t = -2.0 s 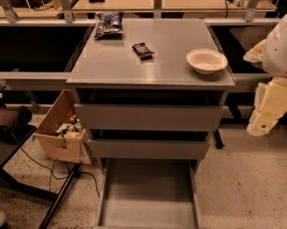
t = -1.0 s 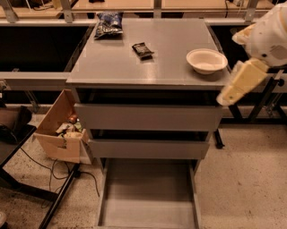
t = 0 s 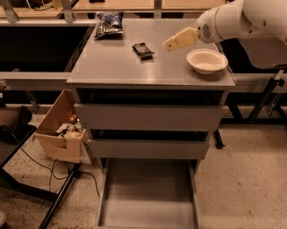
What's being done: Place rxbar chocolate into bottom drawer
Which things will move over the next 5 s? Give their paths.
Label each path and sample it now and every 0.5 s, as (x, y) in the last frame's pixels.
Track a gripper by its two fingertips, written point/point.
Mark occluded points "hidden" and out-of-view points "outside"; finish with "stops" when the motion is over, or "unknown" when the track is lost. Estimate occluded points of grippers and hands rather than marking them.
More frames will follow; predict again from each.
white gripper with yellow fingers: (167, 48)/(164, 44) (157, 41)/(154, 37) (147, 34)/(145, 31) (138, 31)/(137, 28) (132, 36)/(131, 32) (128, 46)/(127, 41) (126, 57)/(126, 51) (127, 57)/(127, 50) (128, 56)/(127, 50) (128, 56)/(128, 50) (132, 54)/(131, 49)

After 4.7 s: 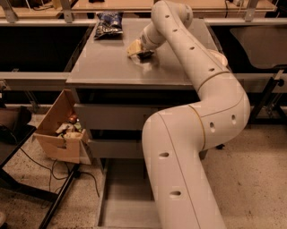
dark chocolate rxbar: (143, 51) (144, 50) (164, 36) (194, 16) (243, 1) (264, 28) (250, 79) (226, 126) (218, 135) (210, 141) (195, 156)
white gripper with yellow fingers: (129, 56)/(128, 50) (134, 53)/(133, 49) (155, 37)/(153, 33) (184, 16)/(181, 11) outside (257, 39)/(254, 30) (238, 79)/(237, 71) (217, 123)/(217, 118) (209, 133)/(210, 128) (202, 139)/(204, 134) (188, 155)/(189, 150)

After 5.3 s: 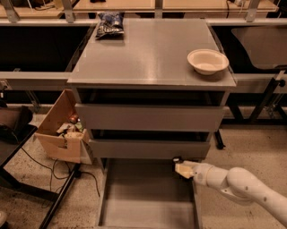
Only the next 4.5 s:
dark chocolate rxbar: (181, 169) (166, 181) (160, 187) (158, 191) (157, 195) (157, 197) (157, 203) stops
white gripper with yellow fingers: (175, 169)/(177, 165) (161, 180)/(162, 177) (155, 187)/(155, 184) (153, 191)/(154, 188) (152, 195)/(152, 191) (150, 195)/(151, 192) (145, 198)/(145, 193) (141, 201)/(141, 197) stops

